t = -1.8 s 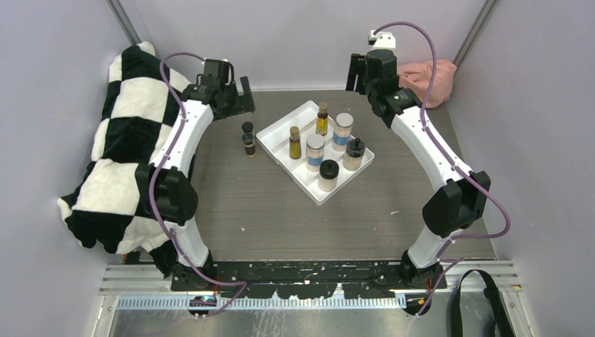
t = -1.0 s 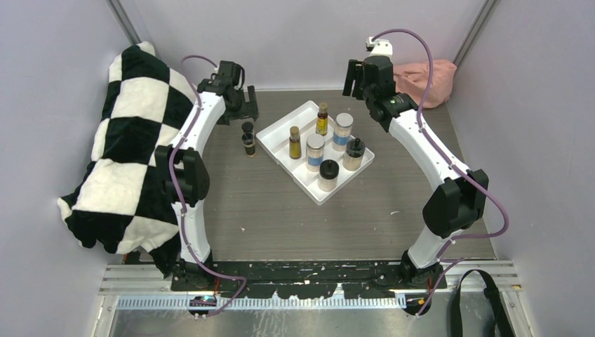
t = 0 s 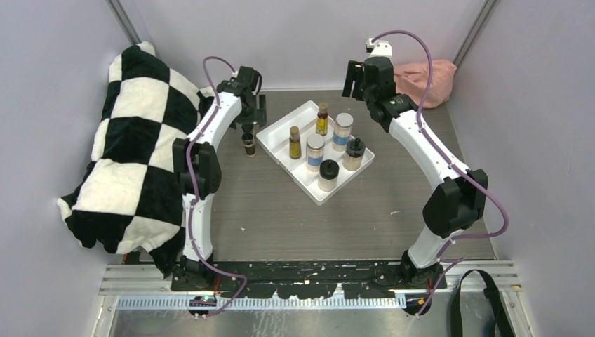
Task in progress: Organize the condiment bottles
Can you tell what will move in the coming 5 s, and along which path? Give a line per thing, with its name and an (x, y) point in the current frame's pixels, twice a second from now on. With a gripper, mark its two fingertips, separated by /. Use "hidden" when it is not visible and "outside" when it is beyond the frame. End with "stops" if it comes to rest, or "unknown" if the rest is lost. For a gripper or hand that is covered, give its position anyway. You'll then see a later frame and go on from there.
small black-capped spice bottle: (248, 134) (248, 134) (248, 134) (248, 134) (248, 134) (248, 131) (249, 118) (254, 102) (270, 106) (286, 109) (294, 112)
robot's left gripper: (236, 128)/(259, 127) (238, 130)/(258, 129) (240, 129)/(255, 128) (242, 127)/(253, 127) (242, 128)/(252, 128) (241, 128)/(251, 127) (240, 117)/(251, 116) (246, 98)/(257, 97) (269, 102)/(280, 102) (280, 104)/(290, 104) (286, 107)/(296, 107)
robot's right gripper: (348, 84)/(369, 86) (349, 84)/(370, 85) (349, 84)/(370, 85) (349, 84)/(370, 85) (349, 84)/(370, 86) (349, 87)/(370, 89) (349, 88)/(370, 90) (349, 88)/(370, 90) (354, 83)/(376, 86) (358, 83)/(379, 86) (360, 83)/(382, 86)

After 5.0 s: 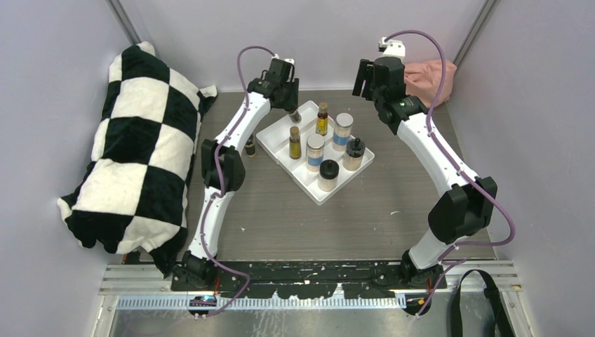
robot's left gripper: (286, 106)/(296, 107) (289, 109)/(299, 110) (290, 110)/(300, 112) (286, 110)/(306, 115) (282, 107)/(302, 111) (250, 86)/(274, 85) (238, 127)/(259, 126) (238, 137)/(259, 135) (238, 140)/(256, 137) (248, 129)/(248, 129) (248, 135)/(249, 135)

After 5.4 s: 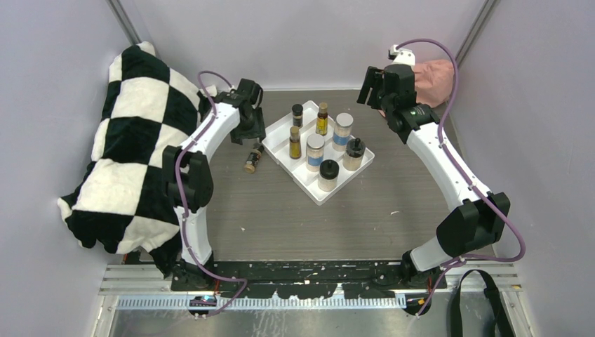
small black-capped spice bottle: (254, 157) (253, 158) (253, 158) (253, 158) (253, 158) (253, 158) (254, 158) (254, 157) (251, 151) (250, 144) (257, 133)
robot's left gripper: (242, 143)/(259, 141) (241, 155)/(258, 154) (242, 155)/(260, 157) (248, 149)/(265, 151) (248, 152)/(264, 154) (252, 151)/(263, 153) (253, 151)/(263, 152) (252, 150)/(262, 150) (245, 142)/(255, 142) (245, 133)/(255, 133) (253, 123)/(263, 122)
robot's right gripper: (362, 92)/(383, 95) (360, 95)/(382, 99) (359, 94)/(381, 98) (358, 95)/(379, 99) (357, 97)/(377, 101) (356, 98)/(377, 101) stops

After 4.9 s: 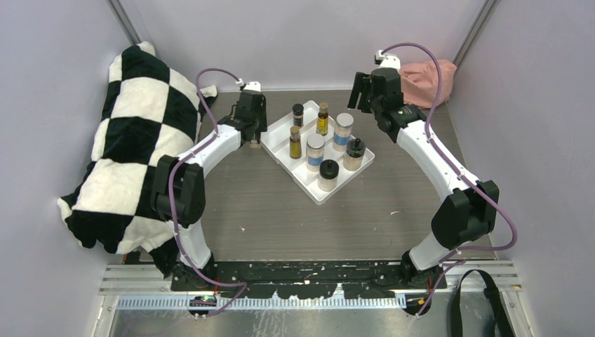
small black-capped spice bottle: (255, 136) (266, 122) (277, 111) (281, 114) (281, 116) (281, 119) (280, 122) (279, 125) (279, 127) (284, 125) (286, 124)
robot's left gripper: (251, 124)/(261, 124) (259, 105)/(269, 105) (272, 100)/(282, 100) (278, 103)/(287, 104) (278, 107)/(286, 108) (279, 111)/(288, 112) (277, 113)/(285, 114) (276, 115)/(285, 116) (274, 118)/(283, 118) (277, 123)/(279, 123) (274, 118)/(283, 118)

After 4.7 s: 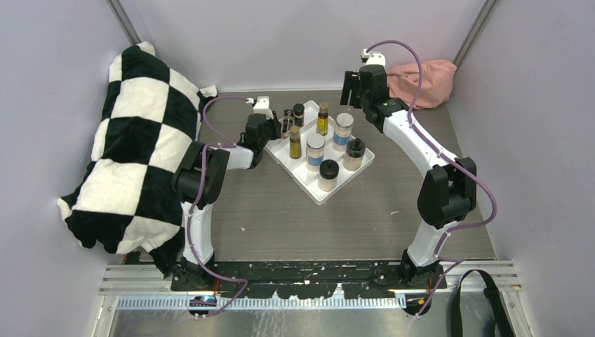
robot's left gripper: (275, 124)/(280, 124) (278, 107)/(287, 108) (280, 103)/(289, 103) (280, 110)/(290, 111) (282, 113)/(292, 113) (283, 115)/(293, 115) (286, 114)/(293, 114) (276, 119)/(283, 119) stops

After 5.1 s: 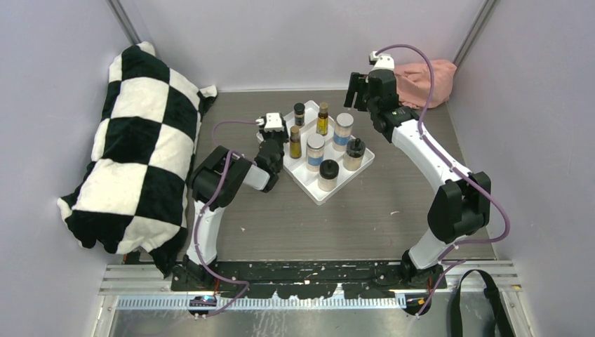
robot's left gripper: (271, 118)/(280, 117) (266, 119)/(275, 117) (266, 121)/(274, 119) (265, 122)/(274, 120) (269, 125)/(277, 123) (269, 126)/(277, 124) (270, 128)/(278, 126) (271, 130)/(279, 127) (271, 132)/(282, 129) (269, 140)/(284, 136) (263, 139)/(279, 135)

